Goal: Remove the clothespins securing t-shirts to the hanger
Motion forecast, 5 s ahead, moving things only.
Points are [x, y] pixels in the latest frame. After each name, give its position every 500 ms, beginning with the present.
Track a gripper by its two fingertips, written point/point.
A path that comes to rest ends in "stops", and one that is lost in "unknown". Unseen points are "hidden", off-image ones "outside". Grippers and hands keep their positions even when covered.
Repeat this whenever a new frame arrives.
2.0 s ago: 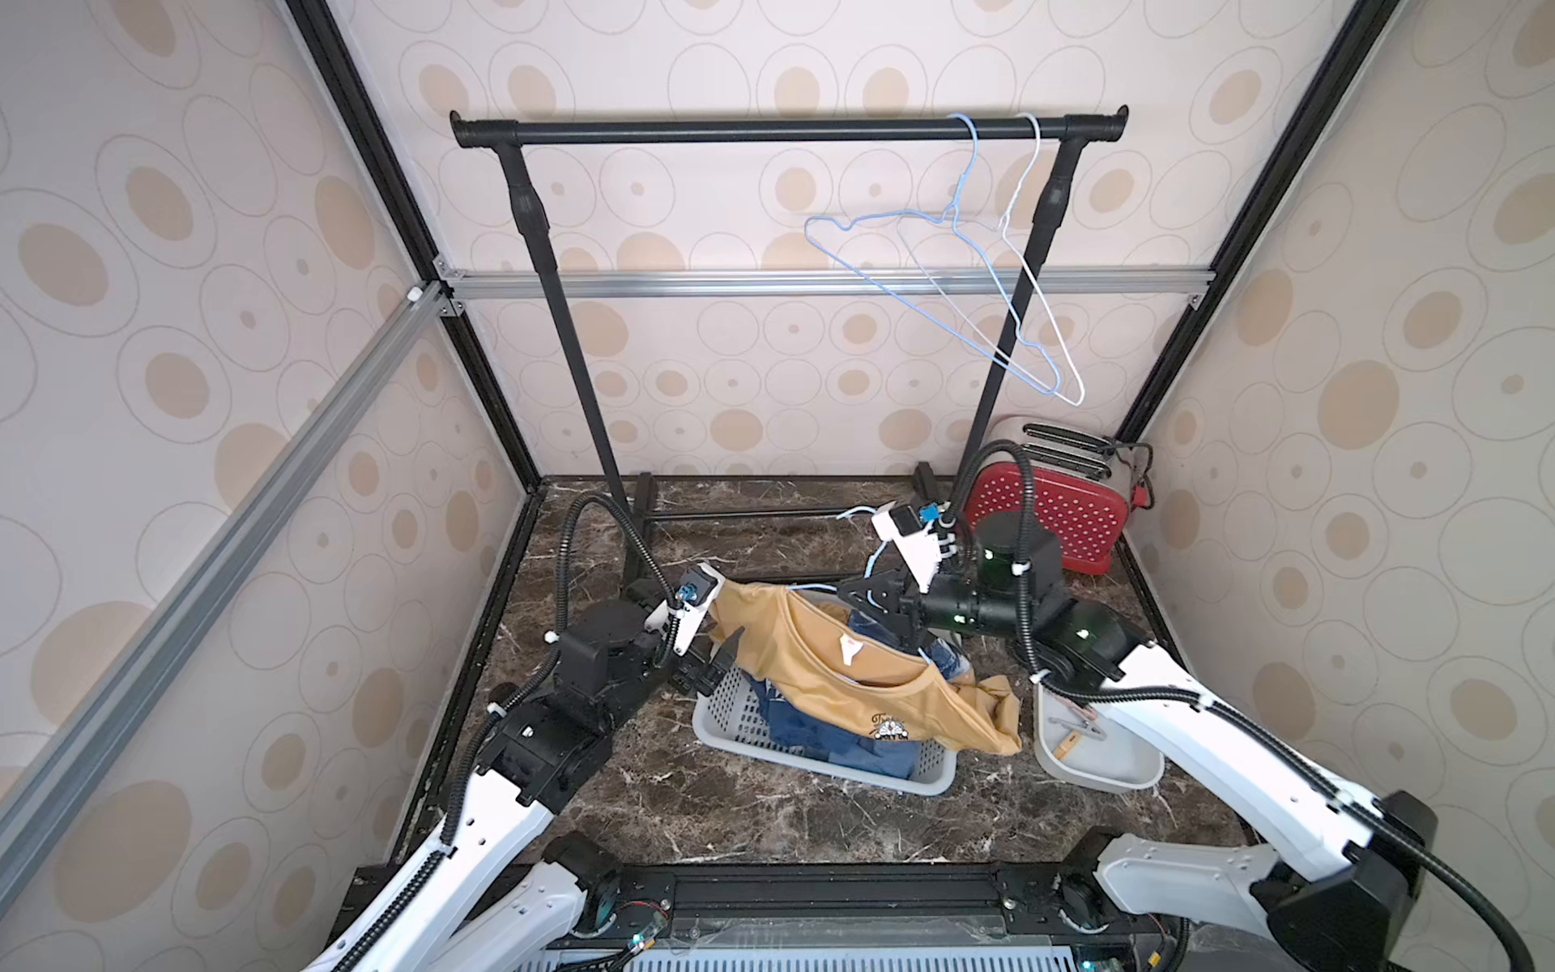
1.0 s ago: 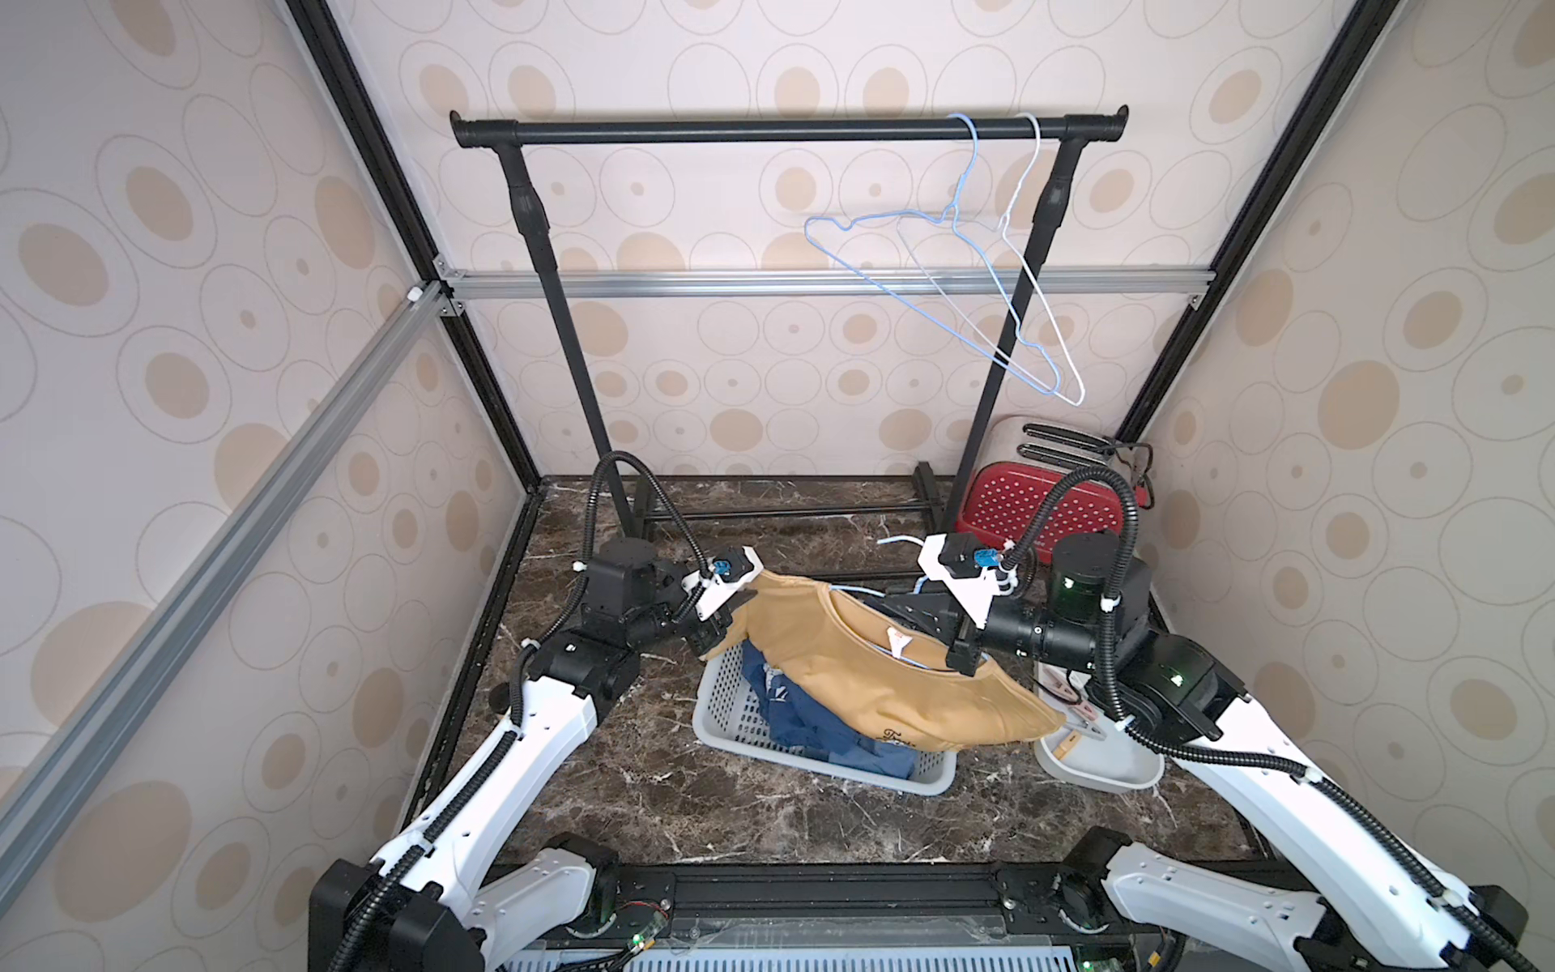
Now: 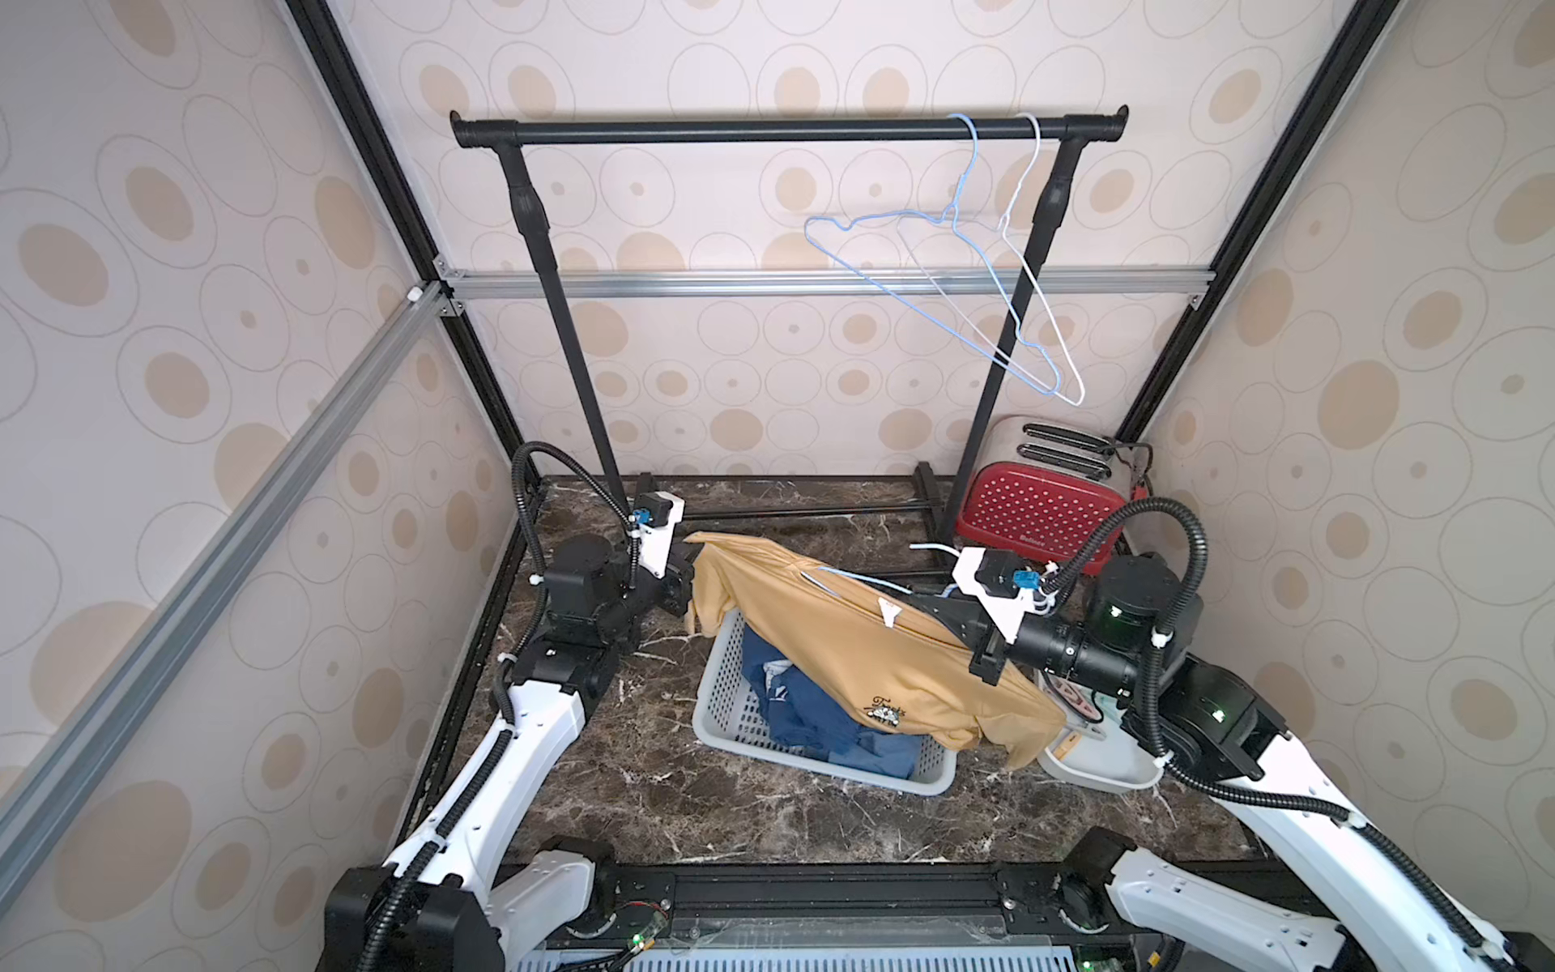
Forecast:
tan t-shirt: [867, 654] [866, 648] [864, 643] [855, 635] [855, 637] [833, 621] [826, 622] [790, 603] [832, 648] [842, 669] [851, 690]
light blue wire hanger: [909, 632] [915, 630] [918, 630] [900, 630] [908, 618] [813, 522] [768, 374] [799, 382] [876, 390] [930, 410] [984, 430]
left gripper: [695, 544]/[700, 554] [695, 530]/[700, 540] [693, 516]/[697, 526] [678, 508]/[683, 516] [680, 512]/[685, 522] [655, 508]/[660, 518] [642, 503]/[647, 513] [621, 467]/[626, 479] [746, 522]/[751, 532] [788, 595]/[786, 605] [830, 668]/[821, 678]
right gripper: [906, 595]/[909, 603] [915, 602]/[918, 609] [917, 608]/[919, 615] [880, 610]/[883, 618] [921, 615]/[923, 622] [817, 501]/[812, 509] [795, 357]/[788, 364] [829, 363]/[821, 370] [900, 373]/[893, 380] [948, 387]/[941, 393] [997, 401]/[990, 406]

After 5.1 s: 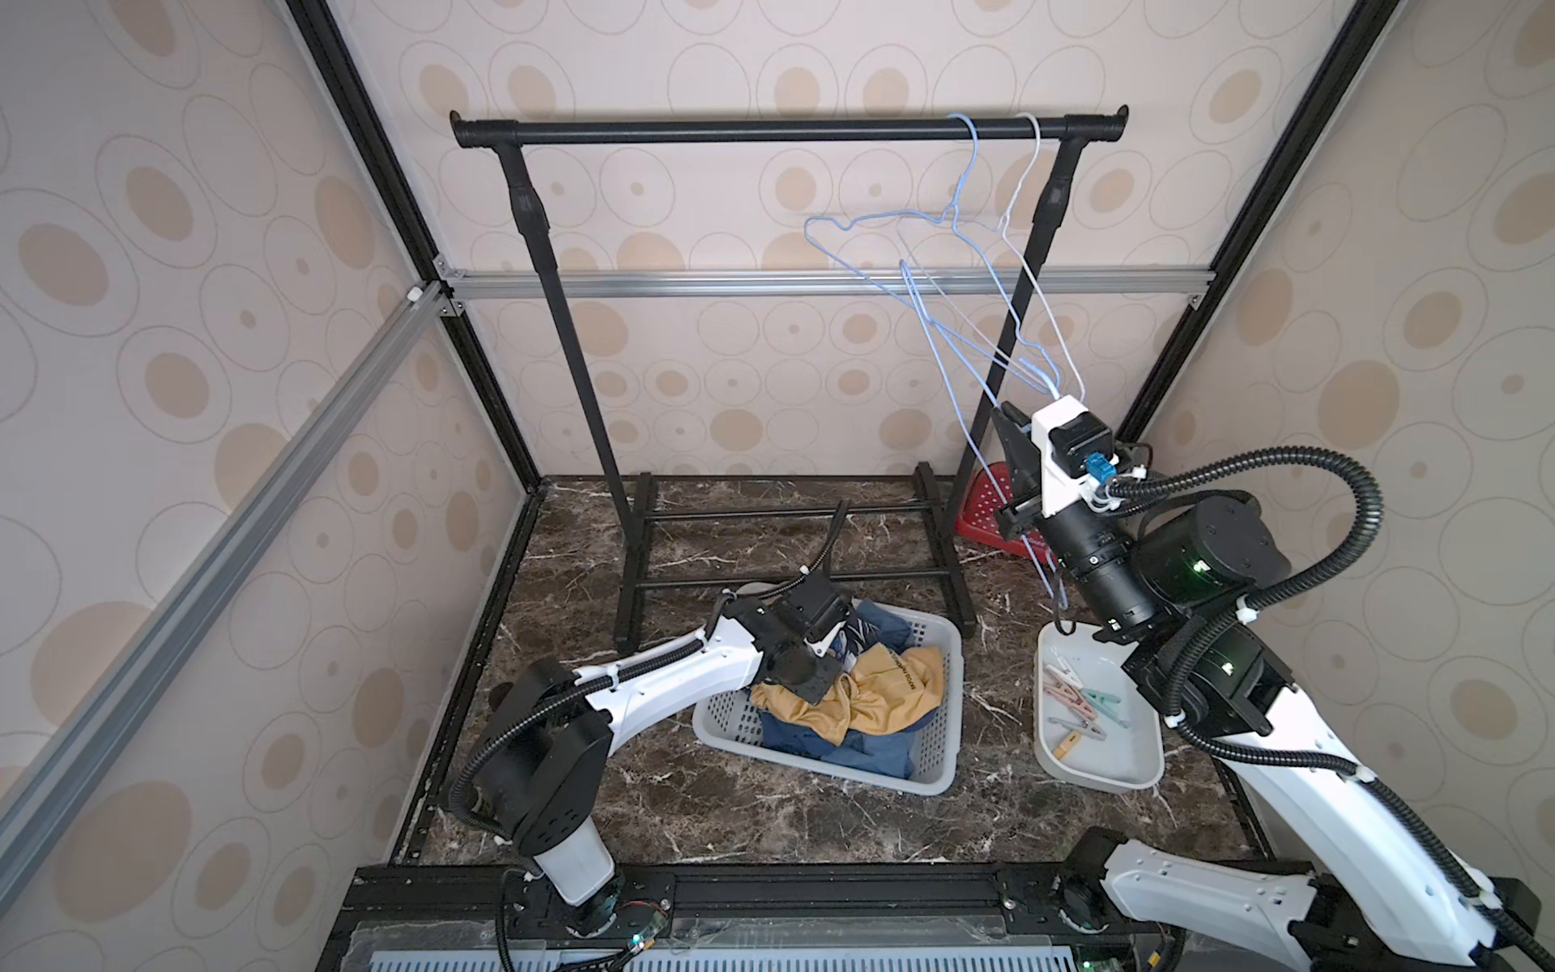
light blue wire hanger: [991, 433] [989, 513] [967, 610] [977, 614] [982, 617] [977, 622] [963, 640] [952, 644] [950, 642] [945, 628] [933, 612]
left gripper: [836, 678]/[826, 688] [829, 666]/[807, 695] [838, 617]/[814, 649] [865, 656]/[840, 681] [850, 671]/[831, 693] [855, 620]/[843, 656] [894, 579]/[885, 613] [909, 571]/[905, 602] [911, 585]/[911, 595] [908, 581]/[908, 591] [897, 571]/[897, 581]
right gripper: [1003, 403]/[996, 408] [999, 486]/[991, 491] [969, 556]/[962, 561] [982, 561]/[974, 565] [986, 564]/[979, 569] [982, 564]/[974, 569] [946, 578]/[939, 584] [935, 579]/[930, 586] [934, 580]/[927, 589] [953, 588]/[937, 603] [1017, 637]/[995, 652]

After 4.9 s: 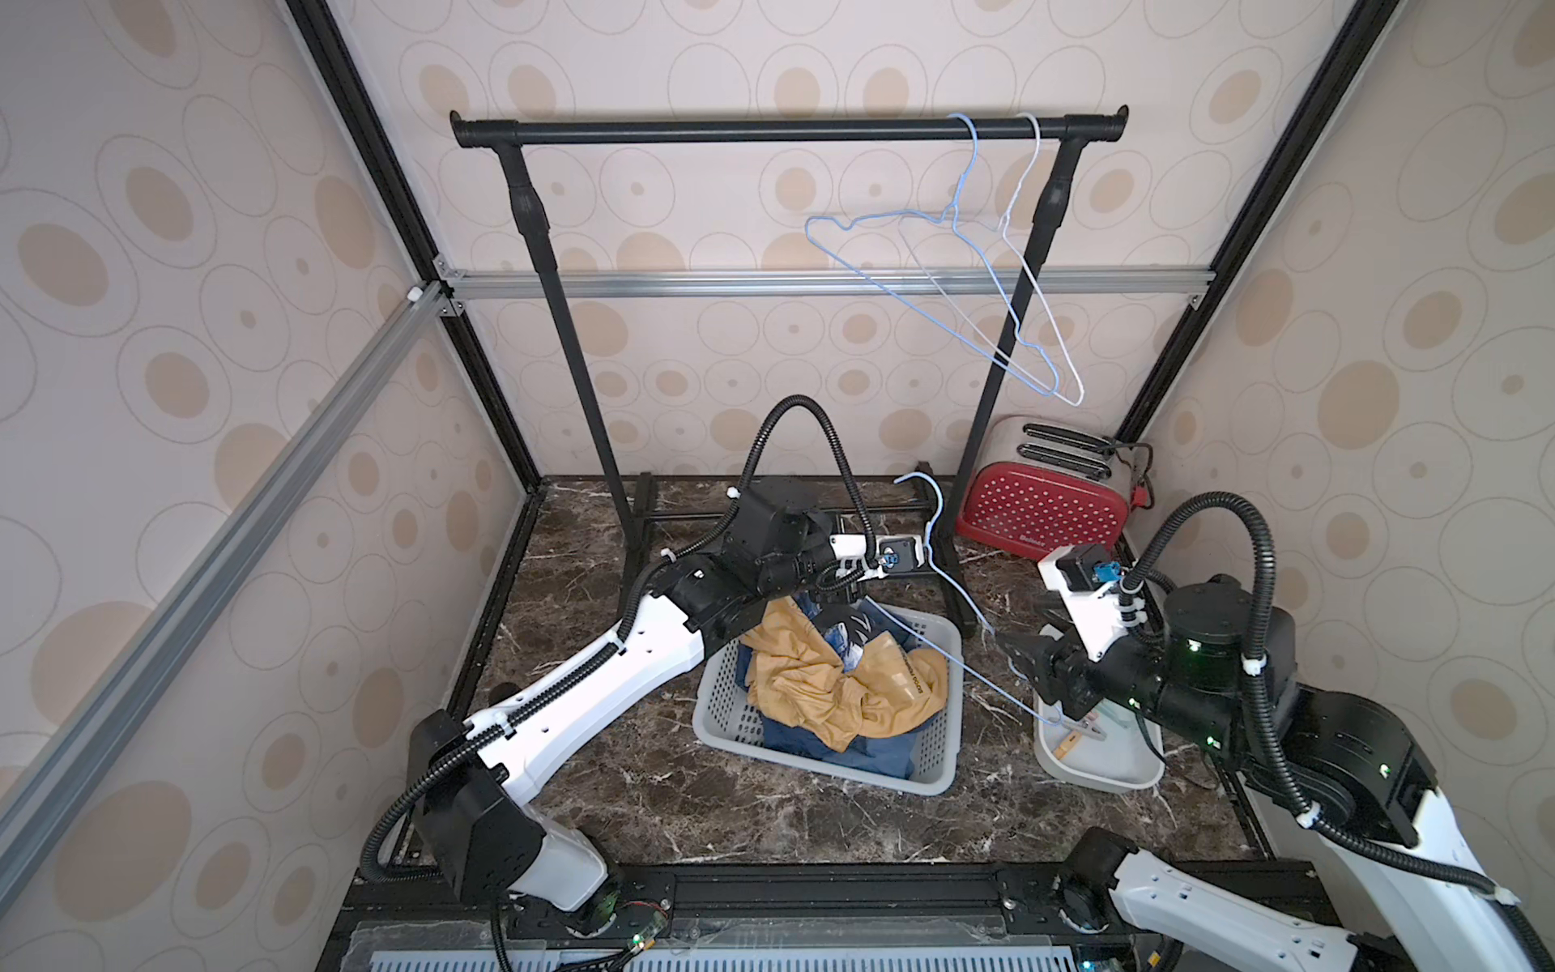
light blue wire hanger: [933, 612] [933, 612] [933, 615] [930, 613] [918, 598] [894, 522] [877, 350] [853, 286] [843, 262] [881, 249] [882, 267]
left gripper: [897, 571]/[897, 581] [897, 571]/[897, 581] [897, 573]/[897, 583] [893, 568]/[893, 583] [889, 556]/[889, 593] [870, 549]/[865, 590] [843, 586]/[850, 620] [841, 586]/[850, 620] [841, 586]/[850, 620] stops
right gripper: [1018, 632]/[996, 646] [1008, 668]/[989, 685] [1016, 663]/[999, 678] [1005, 662]/[995, 671] [986, 646]/[979, 654] [965, 593]/[957, 600] [923, 437]/[918, 445] [892, 382]/[889, 389] [878, 356]/[875, 365] [884, 366]/[870, 381] [918, 408]/[899, 423]

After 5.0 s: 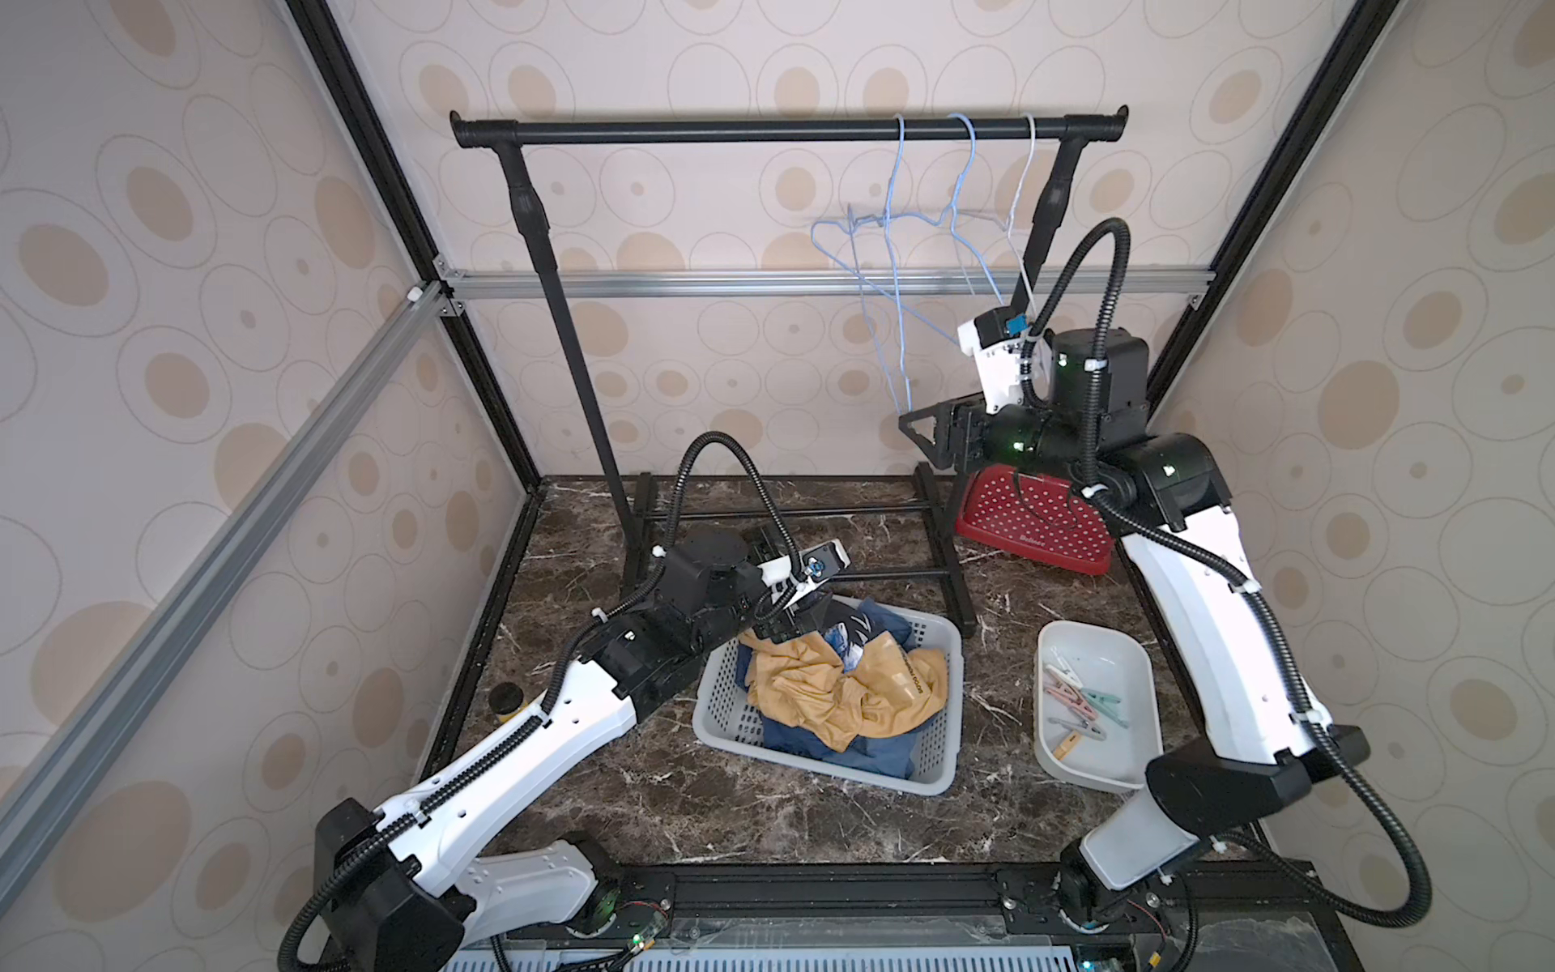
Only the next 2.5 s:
left gripper: [831, 578]/[845, 615] [775, 584]/[797, 608] [717, 594]/[744, 609] [660, 606]/[694, 615] [617, 620]/[656, 625] [610, 616]/[651, 621]
right gripper: [918, 408]/[899, 423] [974, 512]/[953, 522] [1011, 592]/[987, 596] [1036, 617]/[1011, 621] [1040, 634]/[1013, 639] [1023, 627]/[994, 632]

